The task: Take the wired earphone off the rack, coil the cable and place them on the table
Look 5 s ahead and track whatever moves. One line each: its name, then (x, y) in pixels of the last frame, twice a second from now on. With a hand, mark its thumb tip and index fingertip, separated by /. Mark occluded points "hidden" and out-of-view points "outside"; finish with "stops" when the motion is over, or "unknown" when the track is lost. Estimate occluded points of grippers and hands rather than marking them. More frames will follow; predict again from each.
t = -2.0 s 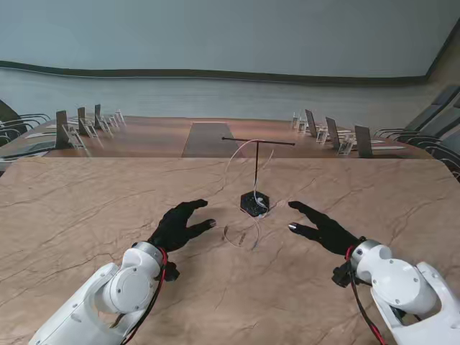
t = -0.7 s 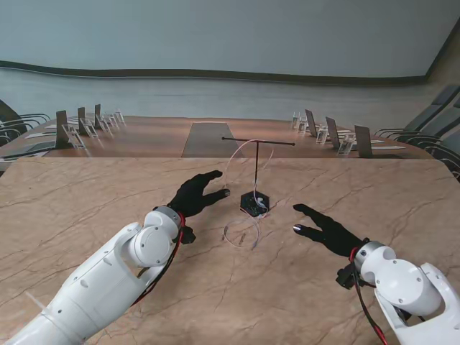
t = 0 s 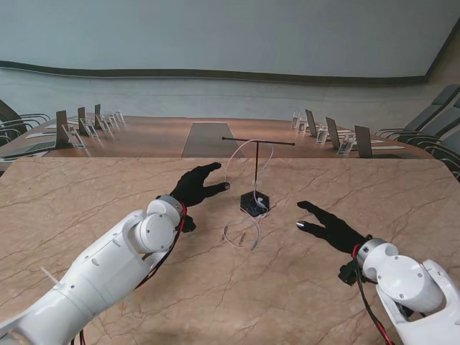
left robot hand: (229, 185)/(221, 165) (237, 176)/(229, 156) (241, 170)/(240, 155) (241, 168)/(245, 159) (242, 167)/(245, 162) (243, 166)/(246, 165) (243, 158)/(245, 160) (241, 156)/(243, 158) (239, 173)/(241, 174) (240, 193)/(242, 194) (246, 204)/(248, 206)
right robot hand: (297, 224)/(298, 203) (298, 222)/(298, 203) (298, 224)/(298, 205) (297, 225)/(297, 207) (295, 226)/(294, 209) (292, 227)/(291, 210) (291, 227)/(290, 211) (290, 227)/(289, 211) (285, 225)/(284, 208) (273, 216)/(272, 201) (265, 200)/(263, 187)

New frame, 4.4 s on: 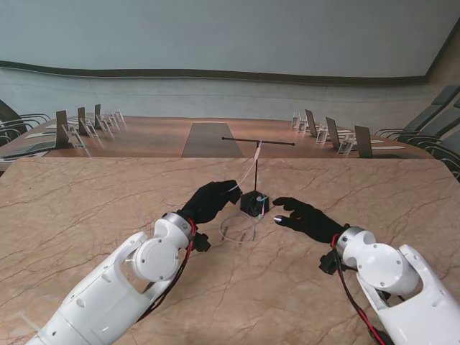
left robot hand: (239, 191)/(241, 193) (245, 203)/(247, 204) (250, 215)/(253, 216) (252, 222)/(254, 224) (253, 227)/(255, 227) (255, 233)/(256, 224) (255, 236)/(254, 218) (253, 232)/(251, 212) (252, 220)/(252, 205) (252, 200)/(258, 196) (257, 189)/(263, 189)
right robot hand: (275, 218)/(273, 203) (266, 202)/(264, 189) (258, 185)/(255, 174) (255, 178)/(251, 172) (252, 182)/(249, 178) (252, 187)/(250, 184) (255, 191)/(253, 189) (260, 196)/(257, 197) (262, 206)/(259, 208) (264, 215)/(261, 218) (264, 225)/(261, 228)

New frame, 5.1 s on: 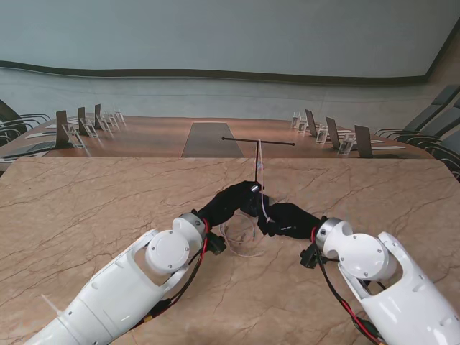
left robot hand: (257, 188)/(264, 188) (263, 181)/(273, 186) (267, 172)/(278, 178) (269, 165)/(282, 173) (270, 159)/(284, 172) (270, 152)/(285, 168) (267, 144)/(282, 161) (263, 137)/(279, 153) (264, 133)/(279, 147) (265, 130)/(280, 143) (265, 125)/(280, 134)
right robot hand: (264, 226)/(261, 229) (264, 234)/(261, 236) (265, 238)/(262, 239) (265, 239)/(262, 239) (263, 239)/(261, 240) (261, 238)/(258, 239) (259, 234)/(256, 236) (258, 228)/(255, 231) (259, 224)/(256, 227) (260, 220)/(257, 223) (261, 216)/(258, 219)

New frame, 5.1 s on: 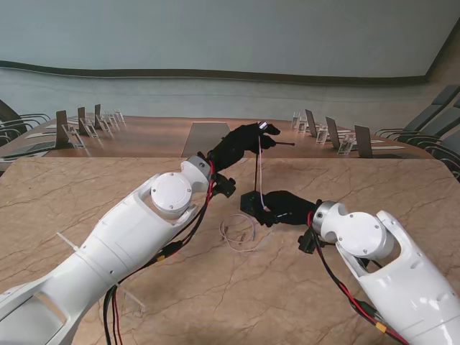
pink wired earphones: (252, 197) (253, 194) (253, 191) (254, 189) stops
left robot hand: (265, 124)/(280, 132) (267, 121)/(282, 127) (268, 116)/(283, 120) (268, 113)/(284, 115) (272, 113)/(287, 116) (272, 113)/(287, 115) (272, 112)/(287, 113) (272, 112)/(287, 112) (273, 112)/(287, 113) (275, 111)/(289, 112) (275, 112)/(291, 109)
right robot hand: (262, 215)/(258, 218) (262, 213)/(259, 216) (263, 211)/(260, 213) (264, 208)/(260, 211) (264, 209)/(261, 212) (264, 209)/(261, 211) (263, 205)/(259, 208) stops

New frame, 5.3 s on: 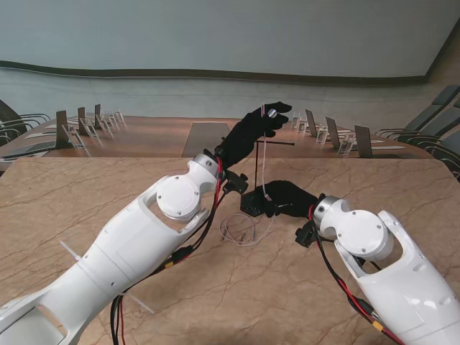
pink wired earphones: (254, 186) (256, 198) (260, 210) (263, 219) (266, 222) (267, 221) (266, 217) (266, 215) (267, 213) stops
left robot hand: (275, 112)/(292, 108) (272, 134)/(290, 129) (272, 154)/(290, 149) (275, 167)/(293, 162) (284, 177)/(303, 173) (289, 186)/(309, 185) (288, 192)/(304, 195) (284, 199)/(295, 207) (279, 201)/(295, 218) (275, 196)/(293, 214) (272, 189)/(291, 205)
right robot hand: (264, 206)/(259, 207) (269, 215)/(264, 218) (273, 222)/(267, 225) (272, 229)/(265, 232) (270, 231)/(264, 233) (275, 222)/(270, 222) (283, 207)/(278, 205) (287, 191)/(280, 192) (289, 185)/(283, 188) (291, 184)/(286, 187) (292, 188)/(285, 191)

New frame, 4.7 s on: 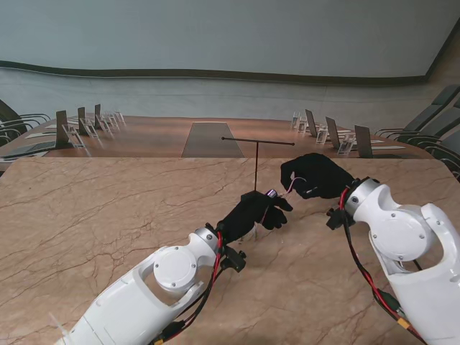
left robot hand: (274, 192)/(292, 209) (271, 187)/(290, 202) (267, 180)/(283, 190) (264, 176)/(280, 182) (264, 176)/(283, 181) (265, 176)/(286, 181) (270, 182)/(294, 185) (274, 188)/(299, 191) (273, 192)/(299, 198) (272, 196)/(298, 204) (272, 200)/(295, 211)
right robot hand: (293, 185)/(287, 188) (292, 190)/(283, 194) (284, 202)/(277, 204) (275, 215)/(270, 214) (265, 229)/(262, 225) (257, 238)/(256, 232) (254, 237)/(254, 231) (257, 227)/(257, 222) (268, 210)/(266, 205) (279, 192)/(275, 188) (277, 187)/(275, 182)

